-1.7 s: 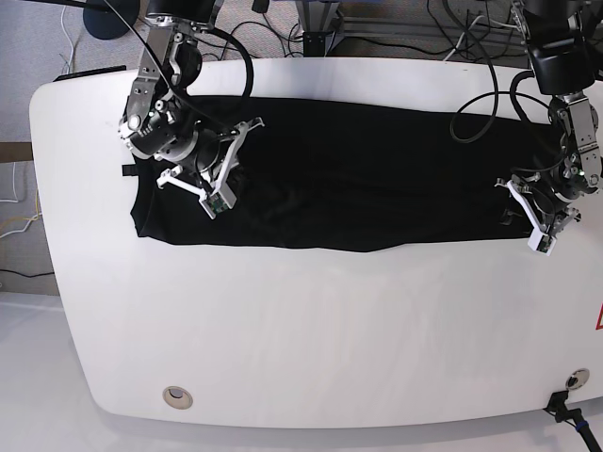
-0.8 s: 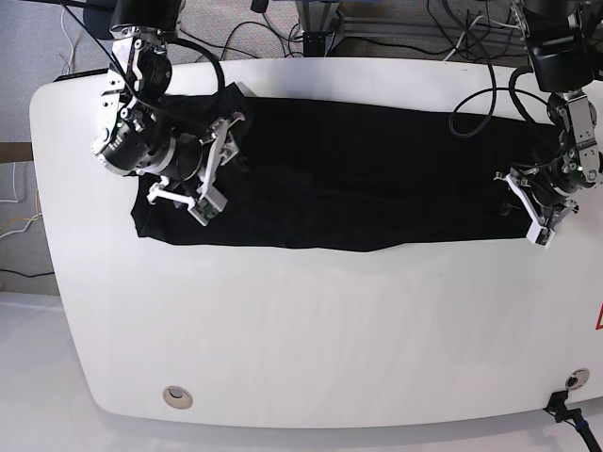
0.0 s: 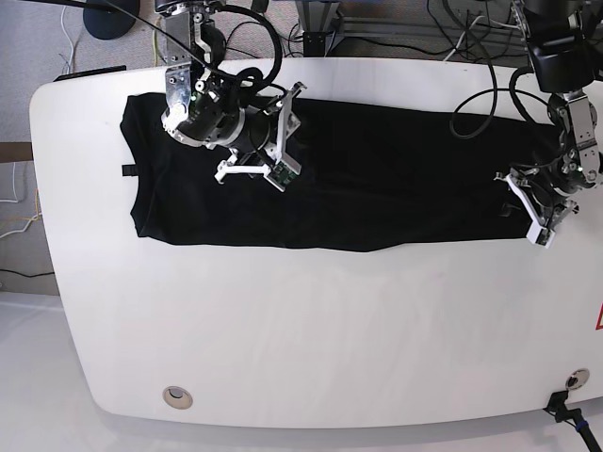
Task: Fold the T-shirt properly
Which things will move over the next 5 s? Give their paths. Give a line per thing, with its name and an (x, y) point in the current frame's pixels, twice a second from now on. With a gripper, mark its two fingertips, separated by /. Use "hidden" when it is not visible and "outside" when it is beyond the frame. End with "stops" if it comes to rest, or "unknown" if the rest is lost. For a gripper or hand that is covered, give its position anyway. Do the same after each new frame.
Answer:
black printed T-shirt: (335, 174) (335, 174) (335, 174) (335, 174) (335, 174) (335, 174) (325, 174) (296, 173) (282, 171) (283, 168) (290, 167)
robot's left gripper: (519, 226)/(501, 219) (542, 239)/(523, 234) (578, 201)/(553, 199) (585, 184)/(558, 184) (579, 177)/(554, 180) (546, 199)/(520, 199) (518, 200)/(515, 200) (380, 204)/(377, 201) (323, 197)/(313, 186) (346, 228)/(336, 214) (346, 167)/(337, 140)
robot's right gripper: (305, 152)/(290, 165) (256, 211)/(243, 218) (259, 188)/(259, 188) (257, 188)/(256, 188) (257, 188)/(256, 188) (257, 188)/(256, 188) (257, 188)/(256, 188) (257, 188)/(256, 189) (260, 188)/(259, 188) (260, 188)/(260, 188) (273, 187)/(273, 187)

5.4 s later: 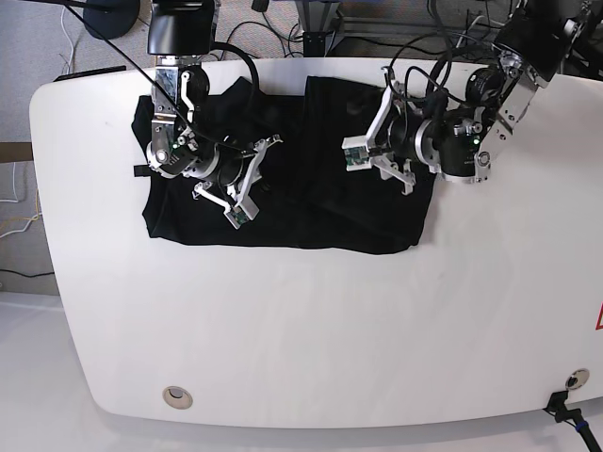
robot's left gripper: (351, 139)/(346, 111) (333, 162)/(326, 135) (352, 159)/(345, 133) (379, 199)/(367, 174) (374, 158)/(363, 135) (396, 187)/(383, 162) (342, 217)/(327, 193) (296, 193)/(282, 170) (294, 186)/(279, 168) (283, 190)/(283, 190) (309, 244)/(285, 226)
robot's right gripper: (273, 186)/(272, 187) (273, 186)/(272, 187) (273, 186)/(272, 186) (273, 182)/(272, 183) (264, 194)/(263, 194) (262, 201)/(262, 202) (268, 200)/(267, 200) stops

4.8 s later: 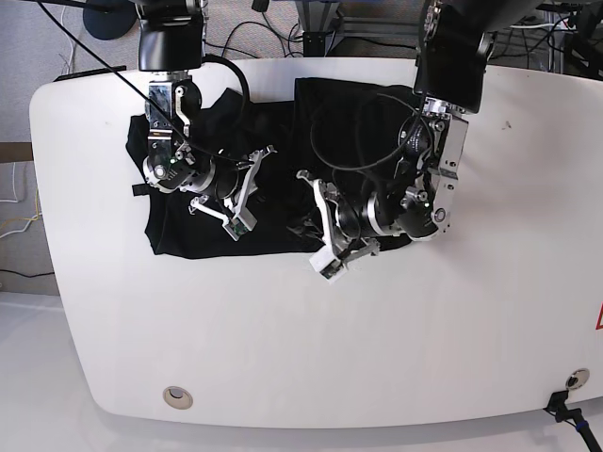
robot's left gripper: (288, 229)/(288, 228) (292, 220)/(267, 202) (293, 200)/(277, 190) (297, 220)/(296, 219) (304, 256)/(303, 255) (332, 280)/(305, 261) (400, 201)/(392, 196) (410, 196)/(409, 196) stops
robot's right gripper: (268, 199)/(267, 199) (268, 199)/(267, 199) (268, 199)/(267, 199) (268, 198)/(267, 198) (269, 197)/(268, 197) (269, 197)/(268, 197) (266, 197)/(266, 198) (261, 237)/(254, 242) (135, 230)/(101, 223) (155, 188)/(127, 179) (208, 198)/(193, 196)

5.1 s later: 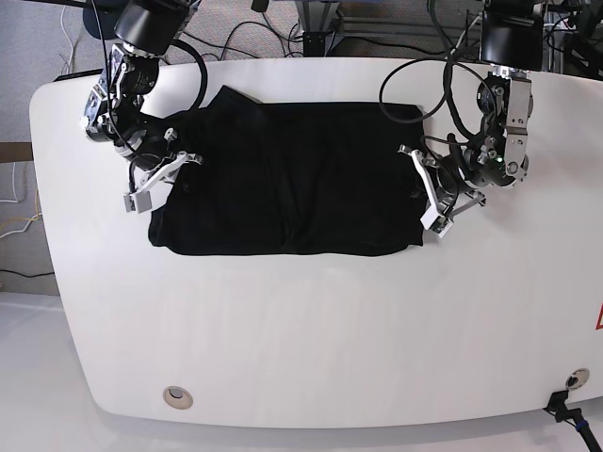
black printed T-shirt: (287, 179) (312, 186) (335, 189) (345, 188) (349, 191) (350, 192) (357, 190) (359, 189) (353, 192) (341, 197) (325, 200)
robot's left gripper: (409, 194)/(409, 194) (407, 195)/(407, 195) (404, 194)/(404, 194) (401, 200)/(401, 200) (401, 200)/(401, 200) (402, 204)/(402, 204) (464, 268)/(464, 267) (370, 187)/(370, 186) (362, 176)/(362, 176) (388, 222)/(388, 222) (378, 249)/(378, 249)
robot's right gripper: (200, 195)/(196, 195) (236, 221)/(231, 223) (322, 221)/(318, 223) (359, 218)/(355, 221) (402, 225)/(386, 242) (316, 283)/(298, 297) (291, 250)/(273, 263) (352, 249)/(335, 263) (335, 251)/(335, 251) (282, 205)/(281, 205) (268, 229)/(268, 230)

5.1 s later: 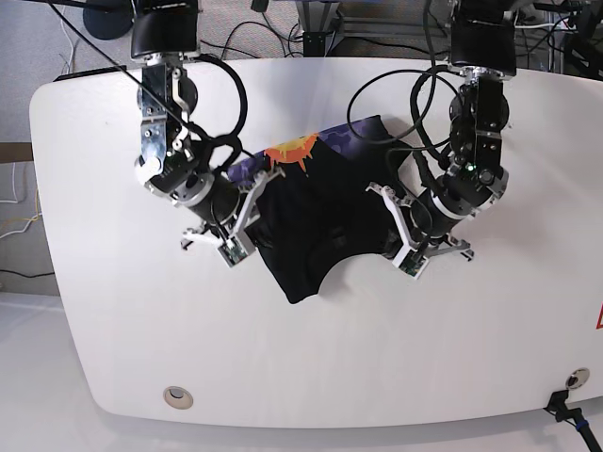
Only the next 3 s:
robot's left gripper: (385, 251)/(385, 251) (385, 212)/(385, 211) (397, 232)/(397, 231) (443, 211)/(442, 211) (472, 75)/(472, 75) outside outside
robot's right gripper: (274, 252)/(273, 252) (279, 212)/(278, 212) (274, 236)/(274, 236) (224, 197)/(223, 197) (222, 60)/(222, 61) outside outside

